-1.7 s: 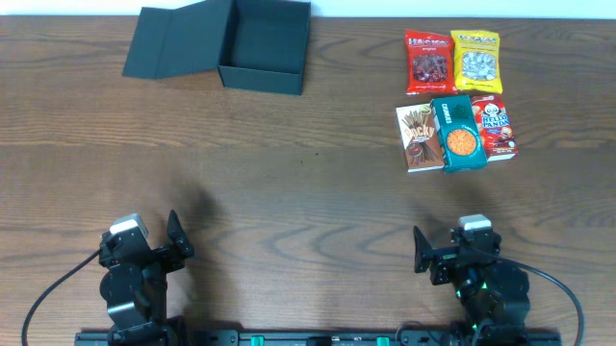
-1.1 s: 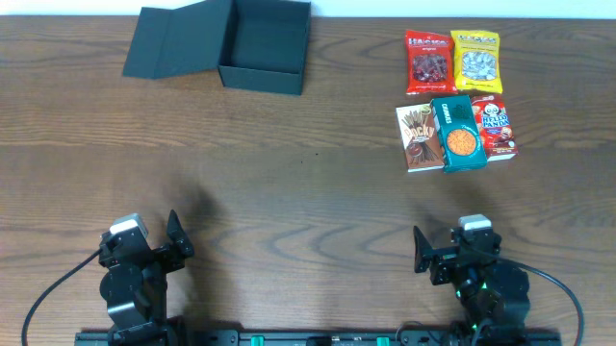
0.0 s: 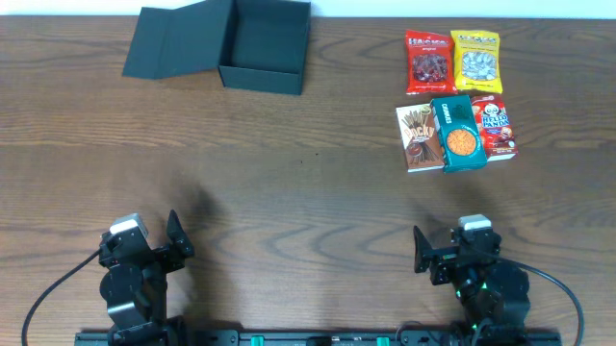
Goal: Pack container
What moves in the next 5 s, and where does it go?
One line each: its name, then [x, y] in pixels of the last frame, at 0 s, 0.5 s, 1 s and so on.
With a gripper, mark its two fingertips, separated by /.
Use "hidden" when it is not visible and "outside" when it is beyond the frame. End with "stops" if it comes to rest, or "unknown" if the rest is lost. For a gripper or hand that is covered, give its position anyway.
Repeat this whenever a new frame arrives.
robot's left gripper: [126, 228]/[173, 213] [126, 228]/[173, 213] [148, 224]/[188, 210] [198, 220]/[222, 213] [203, 216]/[234, 211] [213, 143]/[255, 141] [233, 65]/[276, 64] [242, 52]/[281, 45] [245, 54]/[283, 48] [269, 57]/[305, 51] [256, 69]/[291, 53]

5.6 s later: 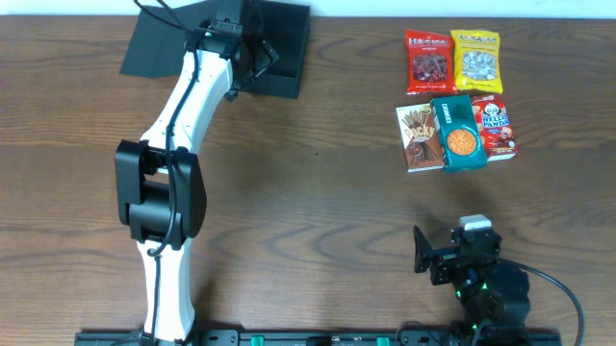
dark box with hinged lid: [220, 46] [220, 46] [221, 47] [225, 52] [229, 58] [247, 74] [282, 94] [294, 105] [306, 116] [311, 120] [311, 120]
robot's left gripper: [236, 84]/[266, 58] [239, 85]/[264, 60] [245, 87]/[260, 72] [247, 89]/[255, 81] [244, 100]/[248, 98] [237, 111]/[240, 110] [259, 130]/[260, 131] [257, 141]/[258, 141] [260, 145]/[274, 146] [264, 149]/[267, 149] [262, 144]/[268, 144]

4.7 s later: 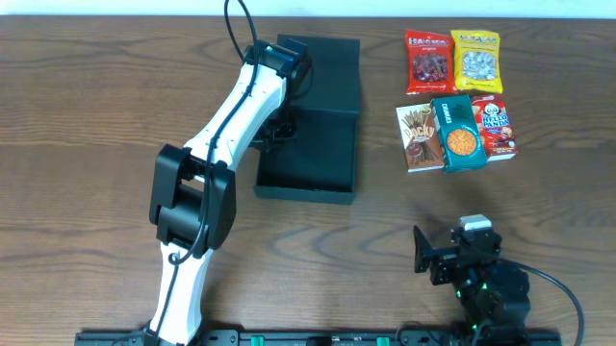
robot's left gripper: [264, 150]/[267, 150] [262, 140]/[269, 140] [256, 142]/[259, 142] [257, 143]/[267, 143] [257, 140]/[277, 139] [249, 97]/[278, 95] [225, 82]/[261, 80] [222, 79]/[260, 75] [214, 78]/[254, 73] [198, 76]/[248, 69] [199, 69]/[248, 61]
robot's right gripper: [417, 228]/[466, 220] [417, 228]/[466, 220] [417, 228]/[466, 220] [417, 228]/[466, 220] [417, 228]/[466, 220] [417, 228]/[466, 220] [418, 209]/[461, 204] [428, 197]/[442, 205] [422, 187]/[448, 200] [434, 145]/[476, 159] [444, 135]/[491, 140]

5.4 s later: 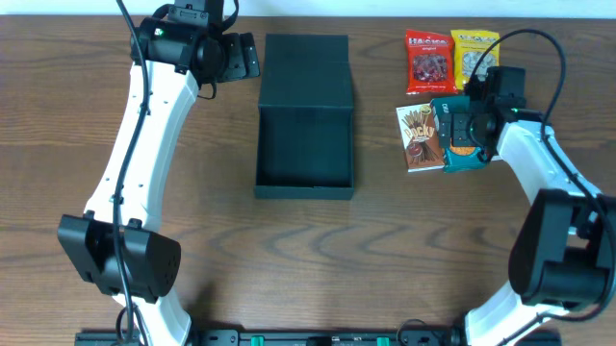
teal cookie box: [458, 134] [459, 133] [459, 132] [459, 132] [459, 132] [458, 132] [465, 115] [445, 91] [389, 108] [325, 135] [292, 151]
robot's left gripper: [199, 68]/[248, 61] [200, 67]/[248, 59] [200, 66]/[248, 58] [200, 66]/[248, 58] [200, 66]/[248, 58] [200, 66]/[248, 58] [197, 66]/[246, 57] [153, 66]/[200, 51] [122, 69]/[169, 50] stops
robot's right gripper: [446, 131]/[491, 131] [442, 127]/[487, 127] [438, 130]/[481, 130] [441, 129]/[477, 130] [441, 125]/[479, 128] [439, 132]/[473, 134] [445, 116]/[478, 119] [423, 89]/[458, 89] [321, 108]/[356, 104] [283, 134]/[319, 134] [272, 152]/[309, 154]

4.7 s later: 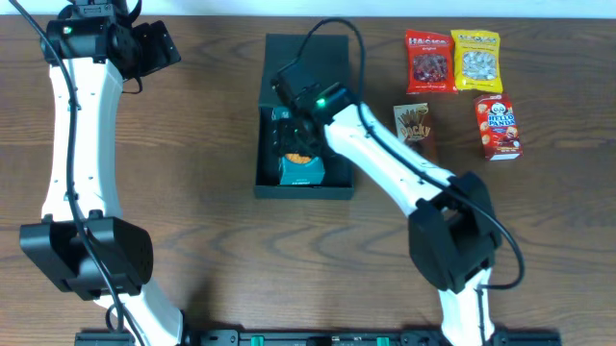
teal cookie box: [299, 146] [291, 151] [290, 151] stops
robot's right gripper: [277, 149]/[312, 150] [271, 150]/[309, 151] [271, 149]/[312, 148] [294, 140]/[324, 126] [304, 158]/[324, 141] [309, 179]/[309, 179] [295, 191]/[295, 191] [280, 174]/[280, 174] [285, 171]/[285, 171] [321, 156]/[321, 156] [316, 149]/[316, 149]

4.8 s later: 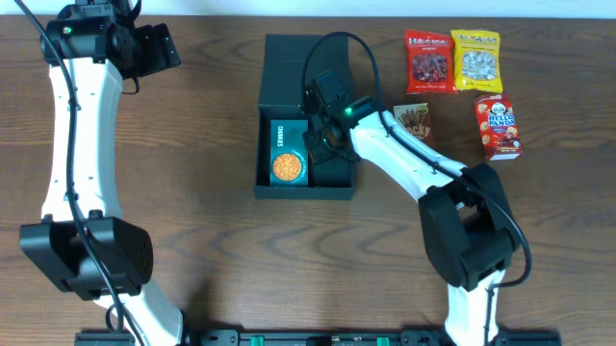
robot's right gripper: [321, 147]/[321, 147] [303, 155]/[303, 155] [300, 151]/[300, 151] [309, 145]/[309, 145] [306, 146]/[306, 146] [302, 149]/[302, 149] [348, 80]/[348, 80] [494, 71]/[494, 71] [496, 93]/[496, 93] [487, 99]/[487, 99] [399, 120]/[437, 117]

